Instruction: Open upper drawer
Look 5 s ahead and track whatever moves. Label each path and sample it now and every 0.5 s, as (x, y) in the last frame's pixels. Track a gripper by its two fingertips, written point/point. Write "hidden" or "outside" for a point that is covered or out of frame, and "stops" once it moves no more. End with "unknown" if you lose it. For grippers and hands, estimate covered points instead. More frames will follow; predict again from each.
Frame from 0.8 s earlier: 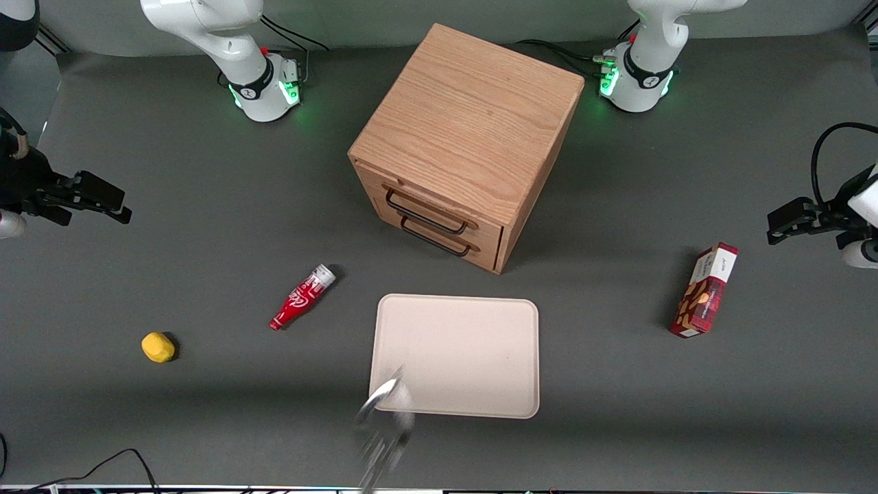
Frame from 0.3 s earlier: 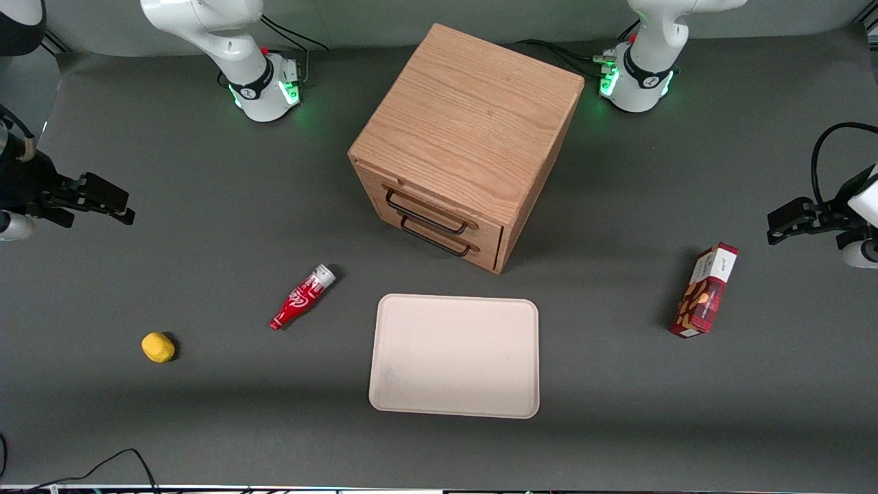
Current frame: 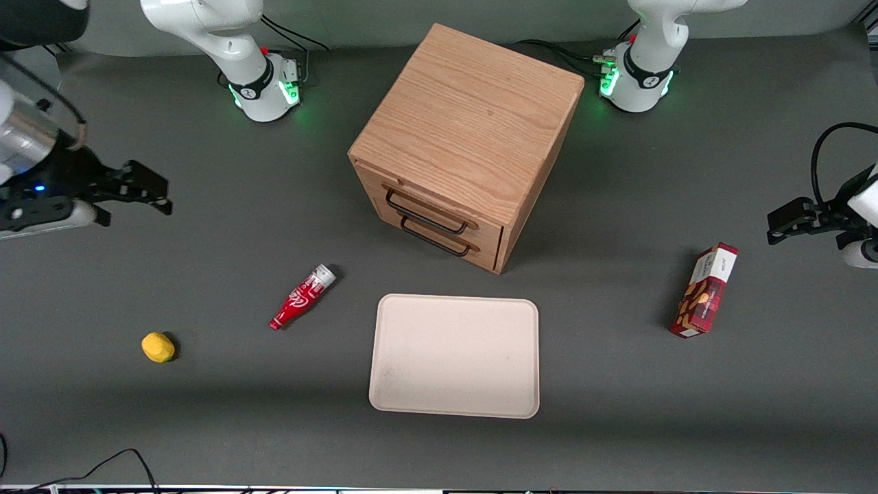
upper wooden drawer with black handle: (458, 154) (458, 154) (458, 154) (458, 154) (458, 154) (458, 154) (455, 160) (443, 179) (433, 197) stops
gripper: (112, 221)/(169, 211) (207, 216)/(257, 186) (308, 228)/(340, 187) (373, 241)/(397, 199) (399, 252)/(417, 210) (412, 250)/(426, 207) (408, 262)/(421, 219) (378, 294)/(395, 252) (353, 334)/(375, 291) (358, 333)/(380, 290) (381, 310)/(399, 269)

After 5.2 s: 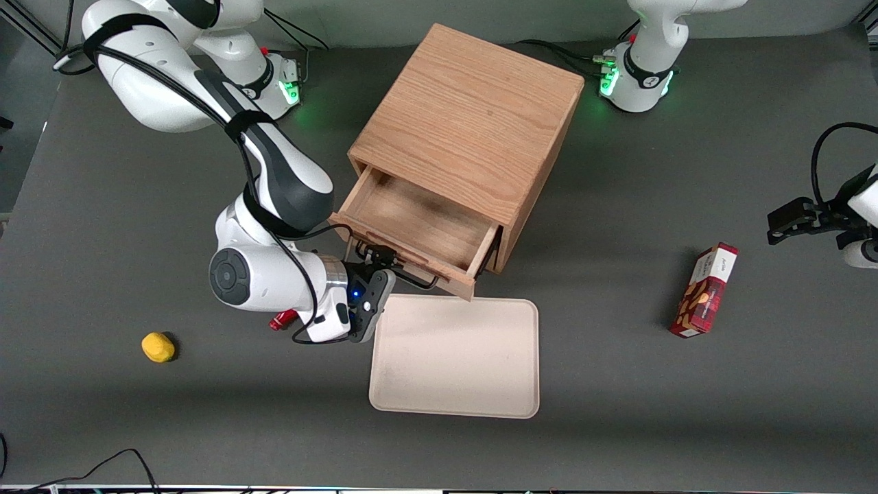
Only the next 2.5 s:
upper wooden drawer with black handle: (434, 198) (421, 221) (408, 244) (403, 254) stops
gripper: (382, 308)/(400, 268) (360, 340)/(381, 298) (325, 369)/(351, 328) (332, 362)/(362, 321) (271, 311)/(314, 274) (137, 284)/(196, 261)

